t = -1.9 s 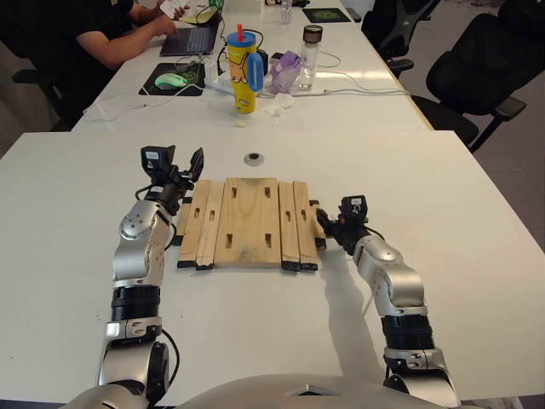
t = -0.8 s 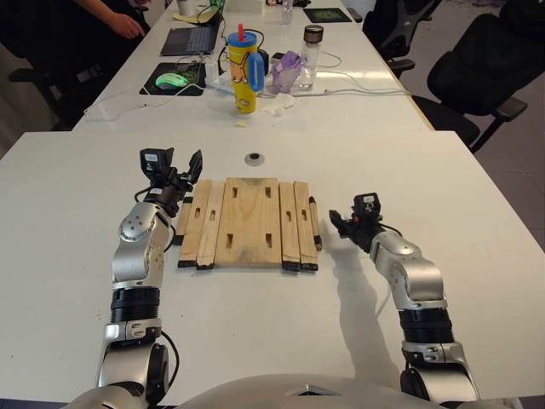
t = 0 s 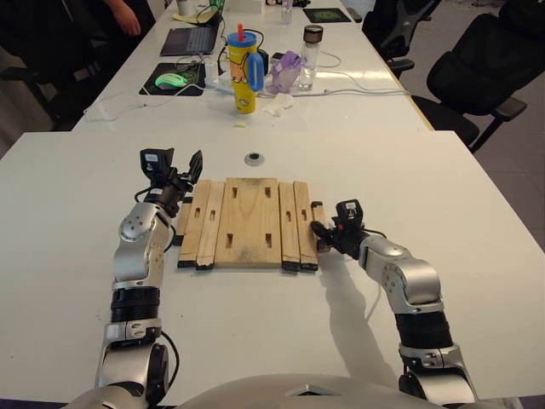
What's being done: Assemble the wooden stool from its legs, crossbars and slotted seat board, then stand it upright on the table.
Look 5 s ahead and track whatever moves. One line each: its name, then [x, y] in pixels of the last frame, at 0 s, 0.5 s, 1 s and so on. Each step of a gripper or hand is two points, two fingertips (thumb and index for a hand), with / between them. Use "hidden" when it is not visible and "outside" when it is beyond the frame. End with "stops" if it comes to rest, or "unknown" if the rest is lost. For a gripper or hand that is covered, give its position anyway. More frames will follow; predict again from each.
short wooden crossbar: [320, 226] [320, 226] [323, 227] [336, 203] [290, 154] [280, 164] [266, 167] [201, 182] [191, 197] stops
left gripper: [173, 148]/[200, 150] [173, 151]/[200, 152] [174, 151]/[201, 153] [192, 153]/[216, 154] [254, 128]/[261, 127] [265, 126]/[272, 125] [249, 130]/[256, 136] [175, 154]/[184, 158] [164, 172]/[173, 176] [159, 174]/[168, 177] [168, 170]/[175, 173]
right gripper: [312, 222]/[333, 217] [317, 226]/[332, 227] [316, 232]/[332, 228] [333, 210]/[347, 208] [288, 169]/[303, 161] [277, 176]/[291, 166] [282, 177]/[297, 168] [310, 186]/[328, 178] [312, 186]/[331, 179] [308, 188]/[326, 180] [301, 192]/[320, 184]
hand on the left: [136, 23]/[139, 33] [146, 10]/[147, 20] [145, 2]/[146, 9] [19, 10]/[12, 20] [68, 84]/[72, 90] [23, 58]/[19, 66] [26, 70]/[24, 81] [21, 65]/[18, 77] [38, 44]/[38, 51] [60, 13]/[63, 15] outside
hand on the right: outside [161, 3]/[163, 10] outside outside [66, 20]/[74, 20] [85, 29]/[89, 49] [96, 59]/[95, 69] [81, 28]/[76, 33] [66, 20]/[61, 26] outside outside

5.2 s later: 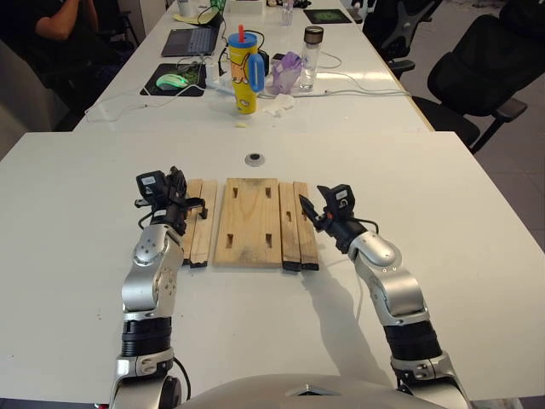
short wooden crossbar: [191, 196] [189, 196] [193, 199] [196, 198] [197, 198] [199, 198] stops
short wooden crossbar: hidden hidden hidden hidden hidden hidden [168, 221] [168, 220] [168, 219] [162, 163] [202, 81]
left gripper: [174, 167]/[181, 170] [178, 169]/[185, 172] [185, 176]/[192, 179] [175, 168]/[192, 169] [154, 180]/[175, 181] [132, 194]/[157, 195] [117, 208]/[145, 209] [150, 225]/[167, 226] [158, 225]/[172, 227] [150, 173]/[167, 176] [185, 94]/[206, 104]
right gripper: [299, 194]/[318, 186] [295, 198]/[314, 189] [295, 199]/[314, 188] [292, 199]/[310, 188] [295, 196]/[313, 186] [297, 193]/[316, 184] [300, 190]/[320, 181] [302, 190]/[321, 182] [301, 190]/[320, 182] [301, 179]/[321, 173] [307, 131]/[325, 131]
hand on the left: outside [89, 26]/[95, 36] [82, 61]/[87, 71] stops

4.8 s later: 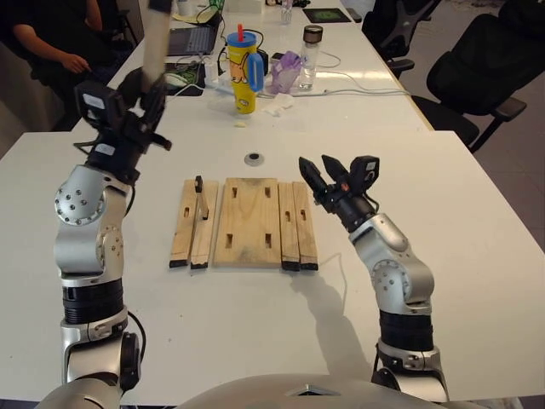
short wooden crossbar: [155, 49] [297, 145] [292, 140] [312, 164] [327, 187] [330, 197] [327, 198] [324, 195] [321, 195] stops
long slotted wooden leg: [305, 225] [305, 225] [305, 225] [305, 225] [305, 225] [305, 225] [307, 225] [315, 224] stops
left gripper: [138, 69]/[163, 75] [280, 145]/[290, 162] [277, 140]/[286, 158] [224, 103]/[248, 119] [201, 88]/[234, 102] [200, 89]/[235, 103] [197, 89]/[233, 102] [190, 87]/[230, 96] [188, 90]/[228, 97] stops
right gripper: [300, 157]/[322, 155] [321, 79]/[330, 83] [323, 93]/[330, 96] [334, 132]/[341, 130] [345, 164]/[353, 161] [347, 179]/[354, 175] [342, 178]/[349, 174] [331, 172]/[339, 170] [323, 172]/[331, 169] [334, 114]/[347, 111] [323, 112]/[333, 109]
hand on the left: [87, 61]/[91, 71] [86, 61]/[90, 71] [82, 62]/[86, 72] [66, 64]/[70, 73] [55, 65]/[59, 74] [60, 64]/[64, 72] [74, 61]/[78, 69] [56, 24]/[61, 28] outside [49, 65]/[53, 73] [53, 64]/[57, 72]

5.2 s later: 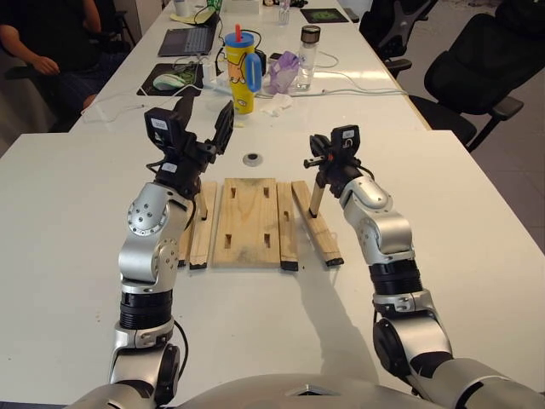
short wooden crossbar: [202, 198] [202, 198] [202, 198] [198, 199] [211, 134] [248, 105] [255, 111] [259, 131] [271, 177] [256, 193] [255, 202]
long slotted wooden leg: [204, 225] [204, 225] [204, 225] [204, 225] [223, 175] [282, 144] [301, 152] [306, 174] [313, 204] [304, 199] [301, 202]
left gripper: [192, 91]/[232, 100] [98, 125]/[151, 131] [176, 178]/[206, 184] [192, 176]/[200, 181] [195, 96]/[205, 102] [217, 50]/[230, 57] [220, 47]/[234, 49] [228, 54]/[244, 54] [175, 120]/[187, 128] [238, 233]/[249, 257] [249, 242]/[255, 268]
right gripper: [310, 136]/[317, 135] [354, 93]/[363, 91] [389, 84]/[398, 84] [364, 109]/[372, 108] [345, 120]/[353, 118] [335, 126]/[332, 130] [353, 114]/[338, 125] [341, 119]/[330, 125] [321, 169]/[325, 161] [299, 181]/[301, 162] [293, 193]/[294, 171]
hand on the left: [55, 64]/[60, 72] [72, 60]/[77, 67] [78, 59]/[83, 66] [64, 62]/[68, 70] [59, 63]/[64, 70] [70, 61]/[75, 68] [77, 59]/[82, 66] [70, 61]/[75, 69] [60, 62]/[65, 71] [49, 63]/[53, 72] [37, 65]/[37, 74]

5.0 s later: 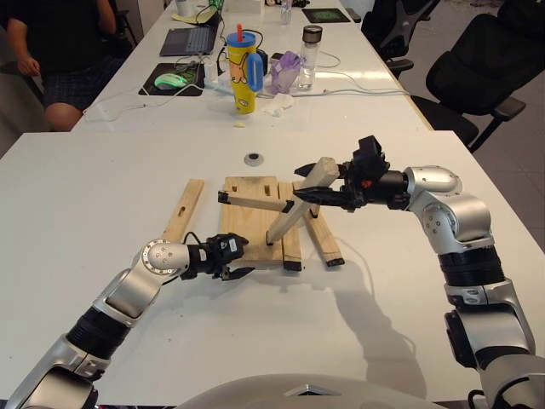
slotted wooden seat board: [250, 219] [253, 216] [255, 211] [255, 209] [262, 211] [266, 211] [266, 210] [266, 209] [266, 209] [260, 209] [256, 209]
short wooden crossbar: [255, 202] [247, 210] [247, 205] [247, 201] [258, 203] [266, 203] [267, 202] [267, 202] [267, 201] stops
short wooden crossbar: [318, 195] [319, 195] [320, 195] [321, 195] [325, 196] [334, 193] [339, 190] stops
long slotted wooden leg: [301, 202] [291, 206] [290, 202] [290, 199] [302, 200] [309, 198] [310, 196] [310, 196] [311, 195] [308, 190] [306, 186]
long slotted wooden leg: [290, 226] [292, 226] [294, 226] [294, 226] [301, 226] [313, 225] [318, 224] [317, 225] [316, 225] [312, 224] [329, 173]
long slotted wooden leg: [318, 223] [318, 224] [318, 224] [318, 224] [320, 225] [329, 223] [334, 221] [335, 221] stops
left gripper: [249, 242]/[255, 268] [252, 238]/[259, 263] [253, 232]/[263, 255] [255, 230]/[266, 251] [265, 232]/[275, 253] [271, 232]/[282, 251] [272, 231]/[284, 249] [272, 230]/[284, 249] [272, 229]/[284, 248] [271, 226]/[283, 244] [254, 232]/[266, 253]
right gripper: [293, 193]/[294, 171] [274, 208]/[276, 182] [289, 221]/[295, 192] [305, 233]/[321, 212] [295, 243]/[315, 231] [313, 248]/[330, 239] [321, 248]/[339, 239] [316, 250]/[335, 241] [310, 251]/[332, 242] [310, 239]/[327, 233] [324, 190]/[345, 187]
hand on the left: [37, 65]/[37, 74] [37, 65]/[37, 74] [42, 65]/[43, 74] [50, 66]/[53, 75] [51, 67]/[54, 76] [45, 69]/[46, 79] [44, 71]/[44, 81] [46, 70]/[47, 80] [48, 70]/[50, 79] [43, 70]/[44, 79] [39, 67]/[40, 77]

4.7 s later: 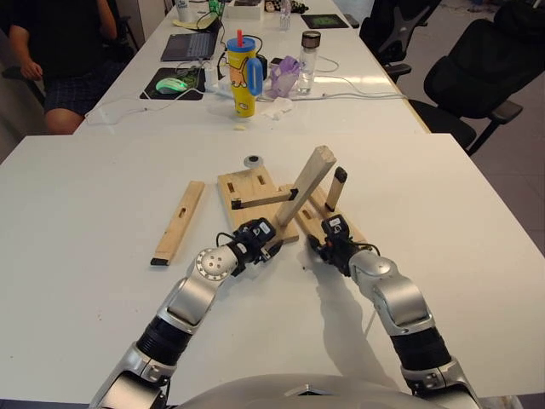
long slotted wooden leg: [310, 223] [341, 140] [316, 93] [277, 149] [261, 186] [251, 211] [240, 228] [224, 213] [208, 198] [211, 194] [225, 194]
left gripper: [270, 224]/[283, 241] [244, 237]/[254, 262] [234, 187]/[243, 215] [232, 142]/[238, 162] [224, 152]/[232, 168] [213, 174]/[226, 188] [203, 189]/[219, 202] [194, 179]/[209, 195] [185, 170]/[199, 187] [191, 164]/[206, 188] [211, 164]/[226, 192]
right gripper: [308, 235]/[325, 230] [334, 161]/[358, 158] [319, 134]/[341, 130] [303, 199]/[316, 183] [301, 225]/[308, 206] [302, 236]/[304, 215] [298, 246]/[298, 224] [278, 248]/[284, 225] [258, 251]/[269, 227] stops
hand on the left: [41, 70]/[42, 79] [37, 66]/[39, 75] [40, 64]/[41, 73] [38, 65]/[39, 74] [42, 64]/[44, 74] [48, 64]/[51, 73] [53, 64]/[57, 72] [56, 63]/[60, 72] [59, 62]/[63, 71] [48, 63]/[50, 72] [43, 64]/[43, 74]

